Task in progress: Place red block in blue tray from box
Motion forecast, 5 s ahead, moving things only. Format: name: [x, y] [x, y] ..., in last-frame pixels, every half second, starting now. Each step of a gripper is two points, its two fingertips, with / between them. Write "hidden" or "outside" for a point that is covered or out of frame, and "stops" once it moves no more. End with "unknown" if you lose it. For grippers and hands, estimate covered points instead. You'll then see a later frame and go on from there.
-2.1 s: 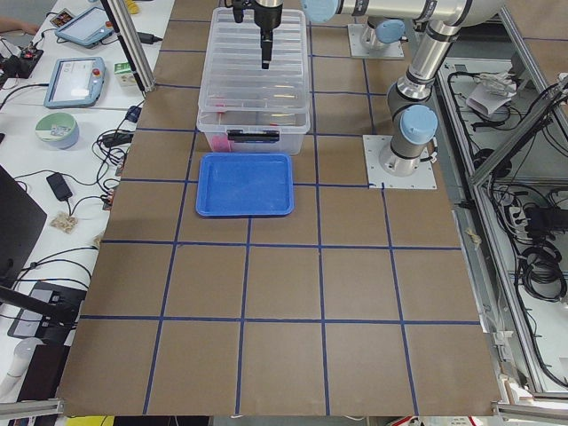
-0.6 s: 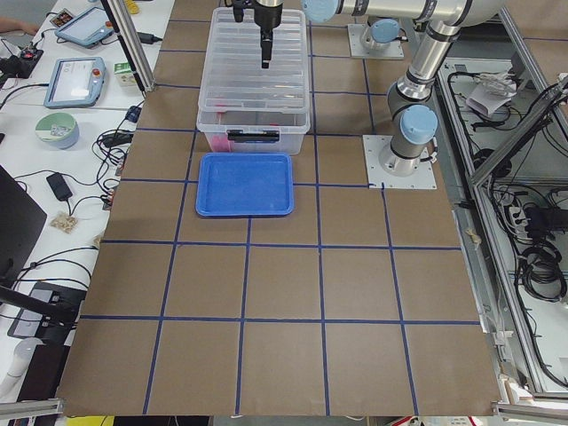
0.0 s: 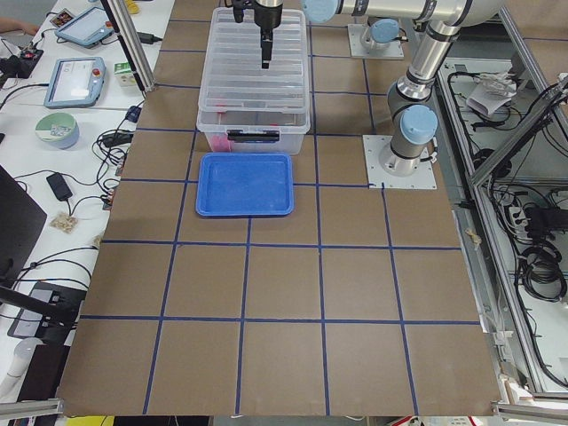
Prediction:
clear plastic box lid: [256, 59] [256, 47] [257, 39] [257, 33] stops
robot's left gripper: [265, 69]/[264, 51] [265, 69]/[264, 51] [265, 69]/[264, 51] [265, 69]/[264, 51] [265, 69]/[264, 51] [265, 74]/[264, 56] [258, 98]/[258, 80] [262, 109]/[261, 92] [265, 124]/[265, 107] [268, 131]/[266, 114] [273, 137]/[271, 120]
robot's right gripper: [257, 17]/[256, 7] [257, 10]/outside [256, 2]/outside outside outside outside outside outside outside stops

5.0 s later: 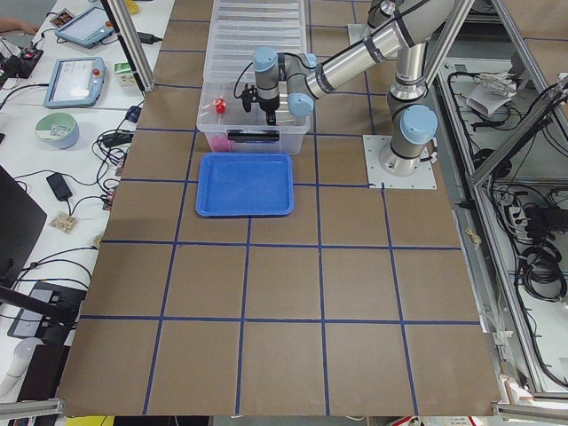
clear plastic box lid: [257, 33] [257, 33] [257, 33] [257, 33] [257, 33] [257, 33] [257, 33] [257, 34] [257, 44] [256, 56] [256, 68]
red block: hidden hidden hidden hidden hidden [253, 124] [252, 168] [251, 186] stops
robot's left gripper: [273, 137]/[271, 120] [273, 140]/[271, 125] [271, 136]/[271, 130] [265, 123]/[264, 117] [259, 99]/[258, 92] [255, 134]/[255, 126] [251, 177]/[251, 169] [249, 189]/[249, 181] [245, 183]/[246, 163] [256, 127]/[257, 106] [265, 85]/[265, 66]
robot's right gripper: outside outside outside outside outside outside outside outside [259, 3]/outside [258, 14]/[259, 4] [257, 17]/[257, 7]

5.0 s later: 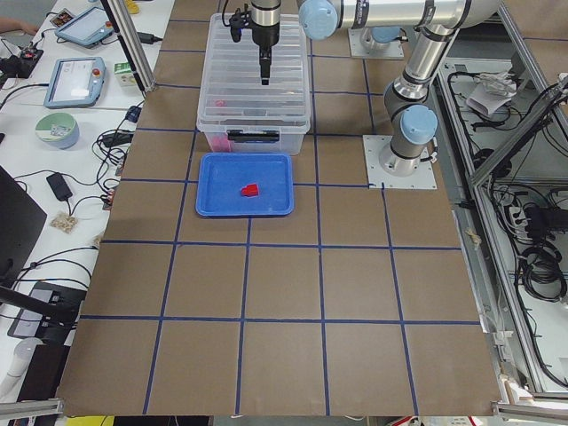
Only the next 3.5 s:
robot's left gripper: [265, 85]/[265, 66] [266, 73]/[265, 55] [263, 70]/[262, 52] [259, 69]/[258, 51] [259, 72]/[258, 55] stops
robot's right gripper: [257, 17]/[257, 7] [251, 4]/outside outside outside stops

